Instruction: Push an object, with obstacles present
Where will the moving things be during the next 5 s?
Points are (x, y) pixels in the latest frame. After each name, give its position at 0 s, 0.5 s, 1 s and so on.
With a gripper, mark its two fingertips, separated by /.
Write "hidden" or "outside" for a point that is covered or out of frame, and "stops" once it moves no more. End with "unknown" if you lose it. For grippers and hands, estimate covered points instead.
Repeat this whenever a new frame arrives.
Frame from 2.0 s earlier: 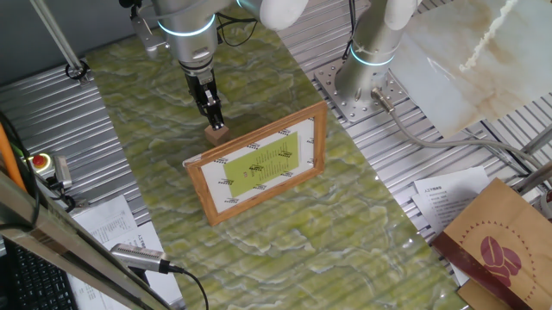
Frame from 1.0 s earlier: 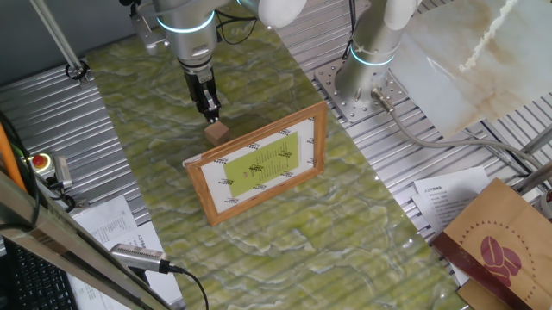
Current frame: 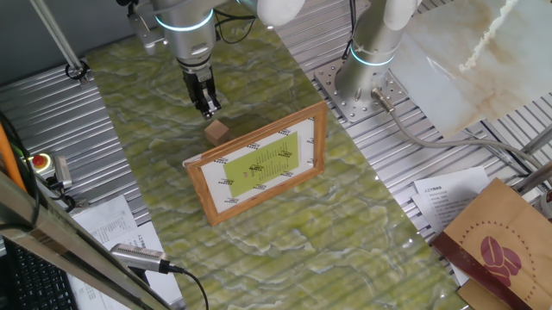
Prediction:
gripper: (206, 117)/(206, 117) (206, 118)/(206, 118) (207, 118)/(207, 118) (214, 117)/(214, 117) (222, 117)/(222, 117) (229, 118)/(229, 118) (232, 112)/(232, 112) (231, 115)/(231, 115) (231, 121)/(231, 121) (231, 124)/(231, 124) (223, 126)/(223, 126)

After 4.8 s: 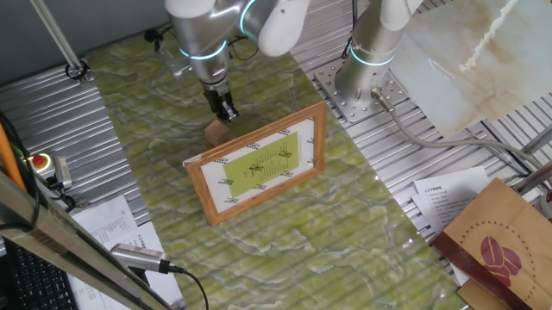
small wooden cube: (217, 133) (212, 135) (208, 138) (201, 142) (196, 146) (195, 151) (194, 155) (194, 158) (193, 163) stops
gripper: (226, 124)/(226, 124) (220, 128)/(220, 128) (215, 129)/(215, 129) (208, 131)/(208, 131) (200, 134)/(200, 134) (195, 139)/(195, 139) (196, 144)/(196, 144) (194, 146)/(194, 146) (192, 151)/(192, 151) stops

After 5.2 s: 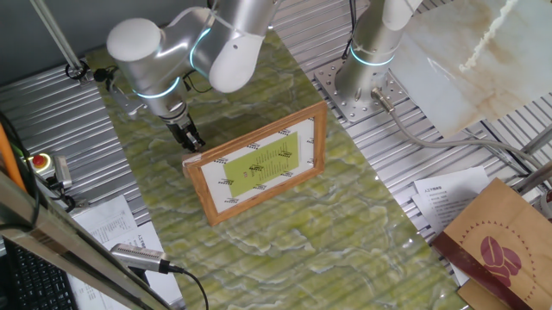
small wooden cube: (193, 165) (193, 165) (193, 165) (191, 166) (184, 173) (178, 179) (172, 184) (169, 187) stops
gripper: (195, 152)/(195, 152) (195, 152)/(195, 152) (203, 152)/(203, 152) (201, 154)/(201, 154) (191, 161)/(191, 161) (185, 166)/(185, 166) (180, 171)/(180, 171) (176, 173)/(176, 173) (174, 174)/(174, 174) (172, 176)/(172, 176) (169, 172)/(169, 172)

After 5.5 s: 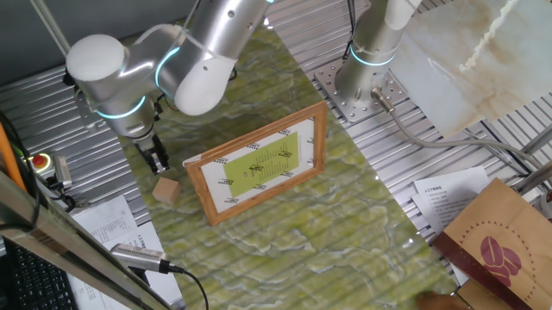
small wooden cube: (166, 190) (166, 191) (166, 193) (166, 195) (166, 198) stops
gripper: (164, 171)/(164, 171) (162, 173)/(162, 173) (164, 178)/(164, 178) (165, 186)/(165, 186) (165, 190)/(165, 190) (159, 183)/(159, 183) (158, 181)/(158, 181) (157, 181)/(157, 181) (159, 181)/(159, 181) (155, 185)/(155, 185) (158, 193)/(158, 193)

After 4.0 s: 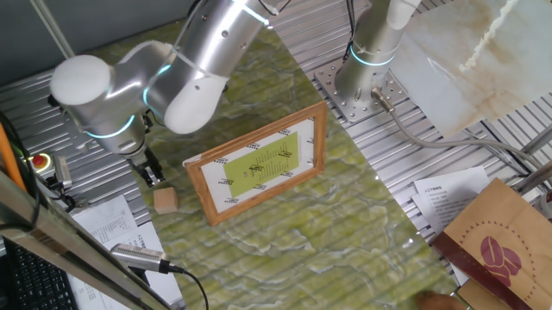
small wooden cube: (166, 201) (166, 201) (166, 202) (171, 211) (174, 214) (176, 217) (178, 220) (180, 224) (182, 228) (184, 233) (184, 234)
gripper: (158, 180)/(158, 180) (155, 185)/(155, 185) (157, 191)/(157, 191) (163, 200)/(163, 200) (167, 203)/(167, 203) (169, 205)/(169, 205) (169, 209)/(169, 209) (172, 214)/(172, 214) (174, 219)/(174, 219) (173, 225)/(173, 225) (172, 227)/(172, 227)

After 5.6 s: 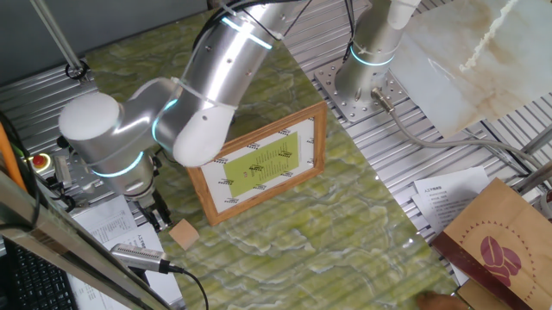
small wooden cube: (184, 234) (184, 234) (184, 234) (189, 236) (197, 239) (205, 241) (207, 242) stops
gripper: (169, 227)/(169, 227) (169, 229)/(169, 229) (172, 232)/(172, 232) (172, 232)/(172, 232) (174, 232)/(174, 232) (188, 246)/(188, 246) (197, 248)/(197, 248) (193, 247)/(193, 247) (182, 250)/(182, 250) stops

